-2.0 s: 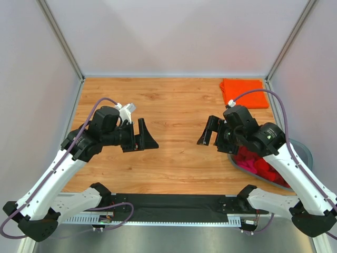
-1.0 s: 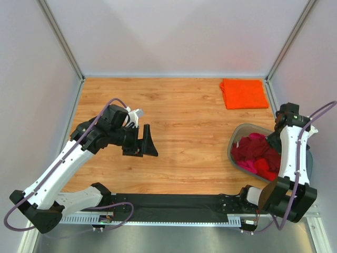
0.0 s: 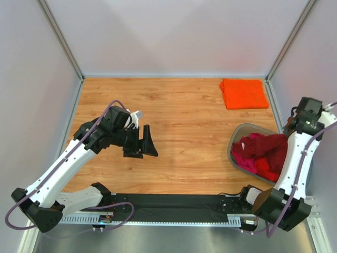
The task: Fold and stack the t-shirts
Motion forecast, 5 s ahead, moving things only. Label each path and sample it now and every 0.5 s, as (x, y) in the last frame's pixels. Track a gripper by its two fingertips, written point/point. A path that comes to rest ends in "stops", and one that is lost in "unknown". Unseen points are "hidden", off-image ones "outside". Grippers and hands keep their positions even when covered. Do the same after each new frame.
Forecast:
dark red t-shirt: (267, 148) (240, 106) (188, 127) (173, 137) (171, 138) (165, 141) (162, 143) stops
robot's left gripper: (144, 156)/(158, 154) (140, 149)/(153, 145) (123, 151)/(139, 145) (125, 161)/(141, 156) (142, 149)/(154, 146) (115, 160)/(121, 156) (144, 141)/(151, 136) (149, 144)/(156, 139) (151, 143)/(155, 140) (148, 129)/(148, 129) (123, 135)/(123, 135)
robot's right gripper: (291, 137)/(291, 137) (274, 70)/(274, 70) (177, 89)/(177, 89) (161, 116)/(170, 120) (201, 130)/(210, 134) (207, 139)/(216, 142) (209, 143)/(218, 146) (209, 144)/(218, 146) (210, 146)/(219, 148) (211, 146)/(220, 149) (205, 140)/(214, 143)

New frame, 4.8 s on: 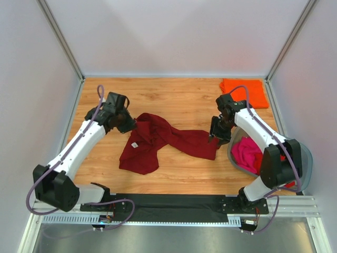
dark red t-shirt: (162, 143) (161, 144) (160, 144) (160, 143) (161, 144) (160, 144) (160, 144) (161, 144) (161, 144) (161, 144) (157, 119)
robot's left gripper: (136, 127)/(136, 127) (117, 136)/(117, 136) (108, 128)/(108, 128) (113, 118)/(113, 118) (129, 135)/(129, 135) (137, 127)/(137, 127) (112, 135)/(120, 129) (123, 152)/(129, 146) (125, 145)/(127, 142) (126, 139)/(126, 139) (114, 104)/(114, 104)
robot's right gripper: (209, 143)/(217, 145) (208, 141)/(216, 143) (208, 137)/(217, 139) (208, 137)/(217, 139) (210, 136)/(218, 138) (211, 136)/(219, 138) (211, 139)/(219, 141) (211, 140)/(219, 142) (211, 141)/(219, 143) (214, 143)/(215, 143) (214, 111)/(214, 111)

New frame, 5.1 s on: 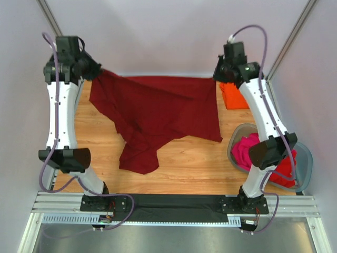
dark red t-shirt: (156, 112) (151, 110) (162, 137) (163, 147) (159, 149) (158, 143) (160, 133) stops
robot's left gripper: (102, 70)/(102, 70) (98, 85)/(98, 85) (116, 157)/(116, 157) (126, 173)/(133, 168) (115, 158)/(121, 154) (121, 136)/(126, 134) (126, 115)/(132, 111) (91, 148)/(97, 142) (96, 147)/(101, 142) (92, 146)/(98, 142) (95, 154)/(99, 150)
robot's right gripper: (216, 78)/(216, 78) (223, 88)/(223, 88) (221, 146)/(221, 146) (218, 152)/(218, 152) (215, 150)/(215, 150) (211, 143)/(211, 143) (211, 142)/(211, 142) (205, 140)/(205, 140) stops

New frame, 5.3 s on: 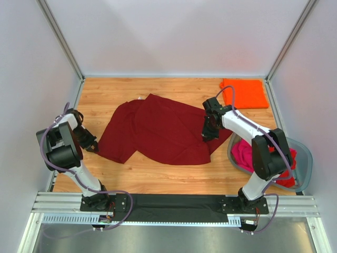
dark red t-shirt: (161, 131) (161, 131) (161, 131) (161, 131) (161, 131) (163, 132) (165, 133) (165, 133) (164, 131) (157, 122) (155, 137)
robot's left gripper: (96, 153)/(98, 151) (98, 148)/(98, 148) (98, 150)/(98, 150) (96, 147)/(96, 147) (96, 147)/(96, 147) (98, 143)/(98, 143) (100, 148)/(100, 148) (100, 148)/(100, 148) (99, 148)/(99, 148) (92, 104)/(92, 104) (56, 104)/(56, 104)
robot's right gripper: (204, 141)/(204, 141) (205, 139)/(210, 140) (208, 157)/(215, 158) (204, 161)/(210, 162) (209, 163)/(210, 163) (212, 173)/(213, 173) (205, 179)/(213, 181) (207, 178)/(214, 180) (209, 177)/(209, 177) (208, 119)/(208, 119) (235, 114)/(235, 114)

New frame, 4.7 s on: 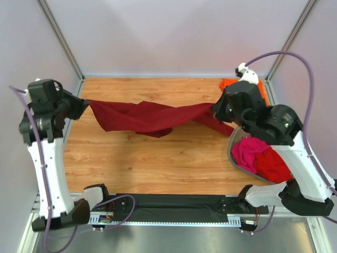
dark red t-shirt: (154, 117) (155, 147) (151, 134) (140, 88) (148, 96) (158, 130) (160, 141) (159, 140) (152, 84) (149, 90) (149, 106)
robot's left gripper: (89, 101)/(89, 101) (55, 119)/(55, 119) (76, 72)/(76, 72) (64, 37)/(64, 37) (80, 103)/(80, 103) (94, 160)/(94, 160) (93, 155)/(93, 155) (96, 142)/(96, 142) (66, 41)/(66, 41) (73, 66)/(73, 66) (82, 131)/(82, 131)
robot's right gripper: (213, 107)/(213, 107) (248, 122)/(248, 122) (198, 73)/(198, 73) (218, 44)/(218, 44) (214, 109)/(214, 109) (220, 148)/(220, 148) (225, 154)/(225, 154) (224, 150)/(224, 150) (213, 40)/(213, 40) (210, 66)/(210, 66) (212, 114)/(212, 114)

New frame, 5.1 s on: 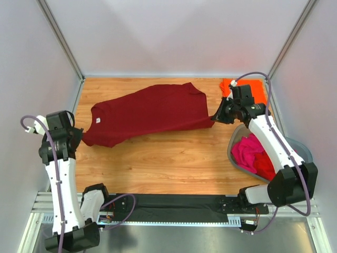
dark red t-shirt: (149, 111) (128, 129) (135, 138) (147, 94) (144, 58) (141, 99) (152, 128) (151, 133) (151, 131) (151, 129) (151, 128)
robot's left gripper: (77, 134)/(77, 134) (44, 116)/(44, 116) (41, 79)/(41, 79) (58, 21)/(58, 21) (50, 18)/(50, 18) (68, 99)/(68, 99) (97, 157)/(97, 157) (102, 158)/(102, 158) (97, 144)/(97, 144) (101, 131)/(101, 131) (103, 129)/(103, 129)
robot's right gripper: (213, 119)/(213, 119) (226, 104)/(226, 104) (233, 83)/(233, 83) (217, 28)/(217, 28) (230, 38)/(230, 38) (221, 96)/(221, 96) (222, 155)/(222, 155) (221, 154)/(221, 154) (215, 141)/(215, 141) (213, 138)/(213, 138) (216, 136)/(216, 136)

